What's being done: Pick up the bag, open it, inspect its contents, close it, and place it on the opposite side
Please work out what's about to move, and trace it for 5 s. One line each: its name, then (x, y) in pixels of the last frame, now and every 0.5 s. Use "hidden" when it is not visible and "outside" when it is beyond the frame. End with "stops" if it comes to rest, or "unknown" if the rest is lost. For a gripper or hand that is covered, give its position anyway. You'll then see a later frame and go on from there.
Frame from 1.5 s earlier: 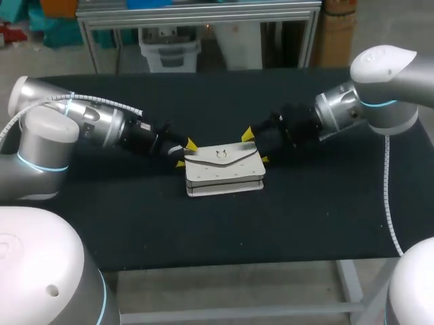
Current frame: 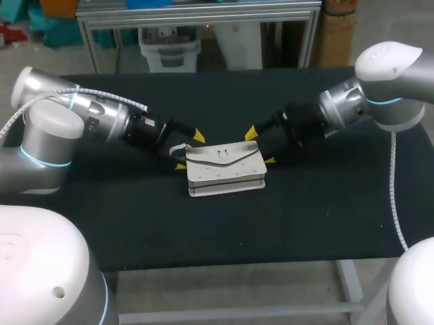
white handbag: (224, 168) (223, 168) (222, 168) (217, 169) (216, 169) (219, 168) (244, 157) (259, 152) (263, 150) (298, 132) (328, 119)
robot's left gripper: (192, 152) (185, 151) (170, 147) (159, 143) (153, 142) (151, 141) (141, 140) (138, 135) (138, 134) (126, 129) (118, 126)
robot's right gripper: (258, 150) (262, 151) (262, 158) (258, 163) (255, 166) (254, 163) (279, 148) (298, 143) (298, 143) (336, 124) (363, 109)

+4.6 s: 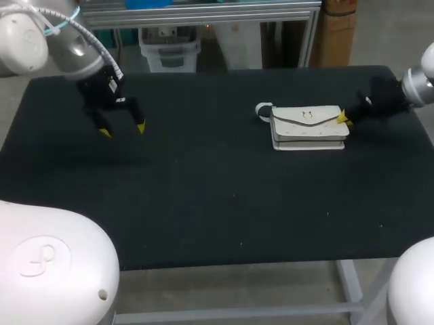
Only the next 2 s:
white handbag: (307, 127) (333, 117) (355, 108) (359, 106) (363, 104)
robot's left gripper: (124, 128) (117, 126) (110, 123) (97, 111) (95, 109)
robot's right gripper: (342, 121) (369, 107) (391, 102) (394, 100) (397, 98)

